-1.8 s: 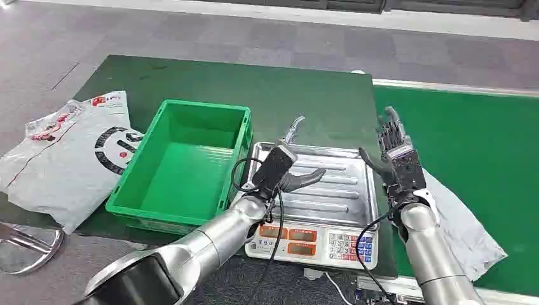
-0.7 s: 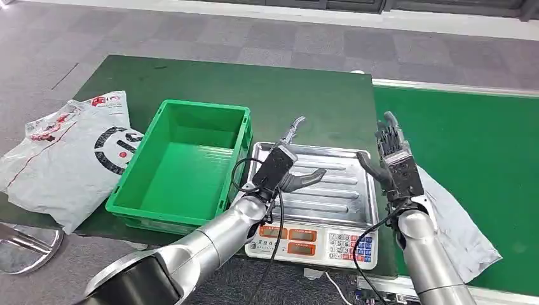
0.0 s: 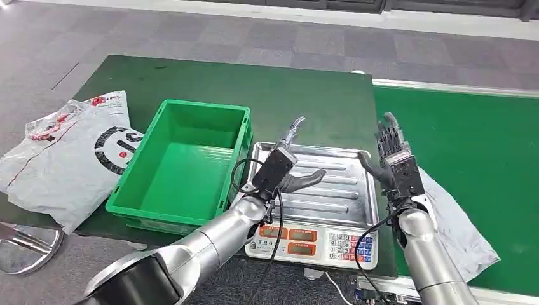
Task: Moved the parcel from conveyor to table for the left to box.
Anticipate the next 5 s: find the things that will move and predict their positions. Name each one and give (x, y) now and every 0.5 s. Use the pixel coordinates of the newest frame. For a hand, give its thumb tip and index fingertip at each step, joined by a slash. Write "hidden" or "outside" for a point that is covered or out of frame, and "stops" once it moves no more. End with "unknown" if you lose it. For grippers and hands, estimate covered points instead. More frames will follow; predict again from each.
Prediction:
grey mailer parcel with red logo: (444, 221) (443, 221) (441, 221) (440, 222) (439, 222) (438, 222) (437, 222) stops
white mailer parcel with red logo: hidden hidden hidden hidden (536, 197) (533, 201) (530, 206) (526, 211) (523, 215) (519, 220) (516, 226)
right robot hand: (360, 152)/(387, 113) (358, 154)/(385, 114) (357, 153)/(384, 113) (356, 149)/(383, 109) (356, 148)/(383, 108) (357, 147)/(384, 107) (362, 150)/(389, 112) (364, 156)/(391, 120) (373, 169)/(411, 133) (389, 173)/(433, 142) (394, 175)/(439, 145)

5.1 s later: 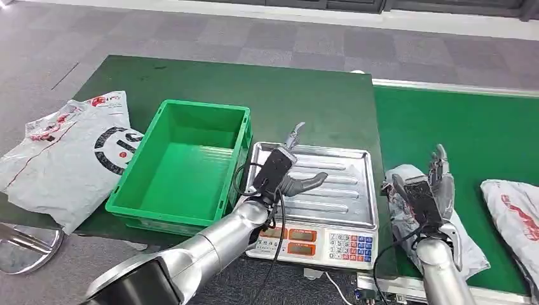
grey mailer parcel with red logo: (433, 223) (431, 224) (429, 225) (428, 226) (428, 225) (425, 209) (409, 191) (384, 175) (360, 160) (346, 159) (316, 171)
white mailer parcel with red logo: (515, 227) (513, 231) (511, 234) (507, 236) (500, 236) (494, 236) (488, 236) (481, 235) (475, 235) (467, 234) (458, 233)
left robot hand: (327, 174)/(305, 123) (324, 174)/(302, 122) (321, 173)/(300, 122) (317, 172)/(297, 121) (310, 169)/(288, 118) (306, 166)/(283, 115) (306, 159)/(282, 109) (308, 151)/(282, 101) (310, 142)/(281, 94) (307, 142)/(281, 92) (305, 141)/(280, 89)
right robot hand: (394, 175)/(440, 145) (409, 198)/(453, 176) (424, 222)/(465, 207) (433, 242)/(471, 230) (432, 237)/(458, 220) (433, 217)/(454, 196) (419, 193)/(440, 172) (398, 170)/(419, 153) (376, 147)/(398, 135) (362, 144)/(379, 131) (327, 157)/(339, 144)

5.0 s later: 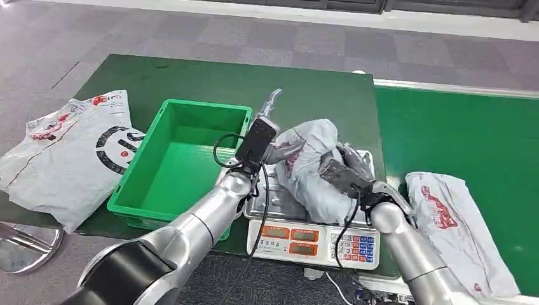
grey mailer parcel with red logo: (316, 171) (306, 176) (297, 179) (299, 183) (299, 184) (299, 189) (299, 186) (301, 170) (300, 162) (297, 167) (296, 167)
white mailer parcel with red logo: (458, 233) (449, 232) (440, 230) (433, 230) (428, 231) (424, 231) stops
left robot hand: (305, 141)/(280, 89) (303, 139)/(280, 89) (302, 139)/(280, 90) (306, 144)/(287, 95) (311, 156)/(300, 109) (309, 166)/(312, 141) (305, 164)/(317, 150) (296, 141)/(312, 125) (282, 121)/(303, 98) (261, 103)/(288, 68) (241, 95)/(267, 55)
right robot hand: (327, 157)/(339, 144) (313, 175)/(327, 157) (302, 190)/(319, 166) (336, 166)/(375, 119) (363, 164)/(412, 119) (382, 159)/(431, 117) (394, 157)/(444, 117) (397, 161)/(447, 119) (401, 164)/(451, 122) (406, 166)/(458, 124) (408, 171)/(460, 129)

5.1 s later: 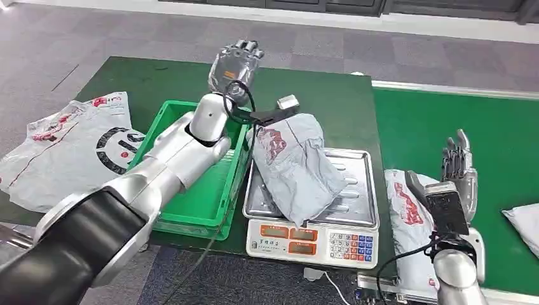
grey mailer parcel with red logo: (296, 167) (296, 167) (296, 167) (297, 168) (300, 170) (301, 171) (305, 172) (308, 169) (292, 136) (254, 86) (212, 95)
flat white mailer parcel: (526, 227) (522, 231) (519, 235) (516, 237) (513, 241) (511, 243) (507, 246) (504, 247) (501, 248) (499, 248) (497, 249)
left robot hand: (237, 94)/(262, 53) (258, 123)/(268, 75) (271, 138)/(275, 84) (281, 152)/(290, 102) (286, 176)/(308, 149) (288, 179)/(312, 156) (295, 178)/(317, 162) (299, 172)/(321, 156) (282, 143)/(302, 123) (243, 98)/(259, 72) (206, 106)/(220, 81)
right robot hand: (408, 172)/(460, 130) (422, 183)/(471, 140) (426, 189)/(478, 145) (428, 193)/(481, 148) (430, 193)/(484, 147) (434, 197)/(488, 152) (440, 201)/(498, 158) (445, 196)/(506, 153) (445, 193)/(505, 151) (442, 192)/(502, 152) (440, 193)/(498, 153)

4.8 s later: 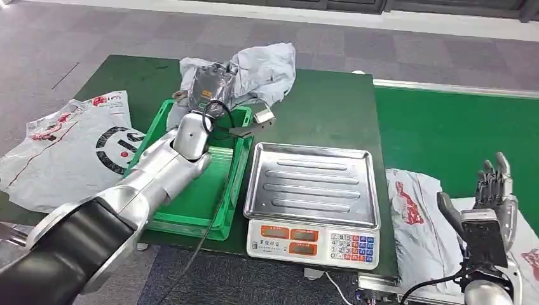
grey mailer parcel with red logo: (234, 83) (179, 114) (171, 121) (175, 122) (183, 130) (189, 135) stops
white mailer parcel with red logo: (424, 233) (424, 233) (424, 233) (424, 233) (424, 232) (423, 231) (423, 230) (423, 226) (425, 221) stops
flat white mailer parcel: (498, 249) (496, 249) (494, 250) (492, 250) (490, 251) (488, 251) (485, 251) (482, 249) (480, 249) stops
left robot hand: (223, 95)/(237, 71) (181, 121)/(193, 97) (187, 120)/(187, 87) (205, 112)/(191, 67) (225, 114)/(206, 74) (242, 115)/(221, 82) (250, 112)/(237, 89) (263, 117)/(247, 86) (270, 127)/(250, 87) (272, 132)/(252, 88) (273, 133)/(254, 88)
right robot hand: (440, 194)/(499, 153) (440, 192)/(497, 152) (432, 195)/(483, 158) (421, 198)/(467, 165) (419, 214)/(456, 188) (417, 229)/(446, 207) (415, 230)/(441, 208) (420, 220)/(437, 204) (422, 214)/(440, 198) (423, 212)/(444, 193) (420, 214)/(446, 191)

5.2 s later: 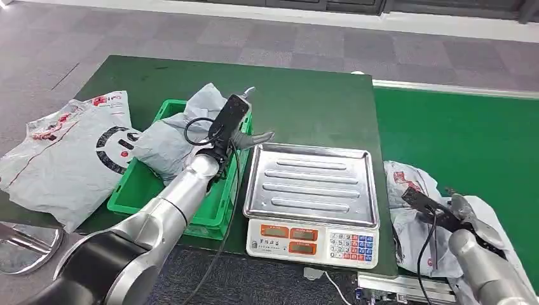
white mailer parcel with red logo: (424, 220) (423, 220) (423, 220) (420, 220) (420, 221) (422, 222) (428, 205) (452, 168) (465, 161) (396, 126) (360, 129)
flat white mailer parcel: (476, 249) (475, 249) (473, 250) (471, 250) (470, 251) (468, 252) (466, 252) (461, 254) (454, 254) (446, 254) (442, 254)
left robot hand: (273, 133)/(254, 88) (272, 132)/(253, 88) (273, 132)/(253, 88) (275, 135)/(257, 89) (275, 134)/(256, 89) (273, 132)/(253, 89) (269, 131)/(250, 88) (270, 130)/(251, 87) (276, 130)/(257, 85) (290, 128)/(272, 81) (291, 126)/(274, 80)
right robot hand: (419, 215)/(446, 190) (416, 205)/(453, 178) (408, 197)/(442, 170) (400, 218)/(423, 186) (404, 223)/(425, 193) (409, 215)/(426, 194) (418, 190)/(435, 177) (454, 162)/(476, 155) (468, 163)/(492, 155) (398, 119)/(417, 108) (360, 117)/(376, 107)

